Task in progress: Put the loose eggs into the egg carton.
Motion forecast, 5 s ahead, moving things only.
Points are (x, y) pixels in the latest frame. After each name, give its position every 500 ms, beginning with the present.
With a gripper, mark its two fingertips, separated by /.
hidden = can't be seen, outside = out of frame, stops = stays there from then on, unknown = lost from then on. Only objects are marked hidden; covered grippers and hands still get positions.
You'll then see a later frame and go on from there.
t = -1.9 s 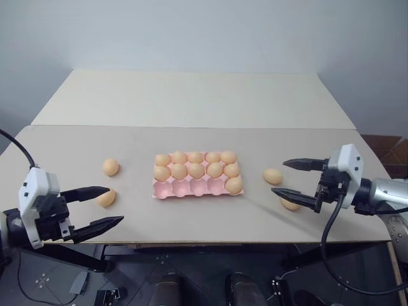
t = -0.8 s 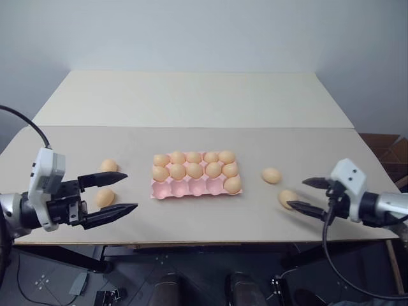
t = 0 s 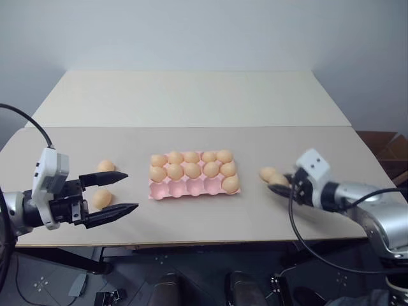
light brown egg: (279, 182) (217, 180) (214, 183) (213, 184) (212, 184) (211, 184) stops
light brown egg: (269, 175) (269, 175) (269, 175) (269, 175) (268, 174) (250, 170) (207, 160) (194, 172) (193, 185) stops
left gripper: (129, 175)/(139, 205) (125, 177)/(136, 206) (107, 186)/(119, 214) (91, 195)/(104, 221) (102, 189)/(114, 216) (107, 187)/(120, 216) (107, 185)/(121, 214) (103, 187)/(119, 215) (95, 190)/(112, 217) (90, 189)/(110, 211) (88, 193)/(114, 202)
right gripper: (282, 175)/(267, 185) (220, 171)/(207, 185) (253, 171)/(239, 191) (284, 181)/(271, 202) (277, 169)/(262, 187) (252, 162)/(238, 178) (207, 152)/(196, 166) (202, 146)/(189, 165) (226, 142)/(212, 167) (257, 159)/(244, 184) (265, 163)/(252, 189)

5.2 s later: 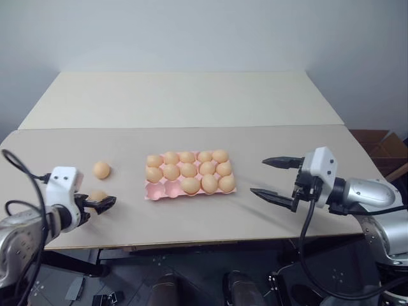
light brown egg: (98, 200) (110, 191) (148, 181) (174, 188) stops
light brown egg: (101, 170) (103, 169) (103, 169) (102, 169) (103, 169) (104, 169) (103, 169) (110, 169) (147, 176) (150, 182) (154, 188)
left gripper: (89, 196)/(117, 198) (106, 185)/(122, 190) (142, 170)/(158, 184) (151, 170)/(167, 192) (86, 175)/(107, 199) (82, 185)/(106, 202) (91, 161)/(117, 165) (110, 162)/(127, 168) (149, 168)/(162, 180) (124, 171)/(139, 189) (99, 174)/(116, 197)
right gripper: (261, 161)/(250, 189) (261, 160)/(248, 189) (259, 158)/(245, 186) (258, 157)/(243, 184) (258, 159)/(245, 187) (257, 161)/(247, 188) (255, 154)/(244, 182) (256, 152)/(244, 180) (258, 152)/(243, 179) (261, 155)/(247, 182) (264, 158)/(251, 185)

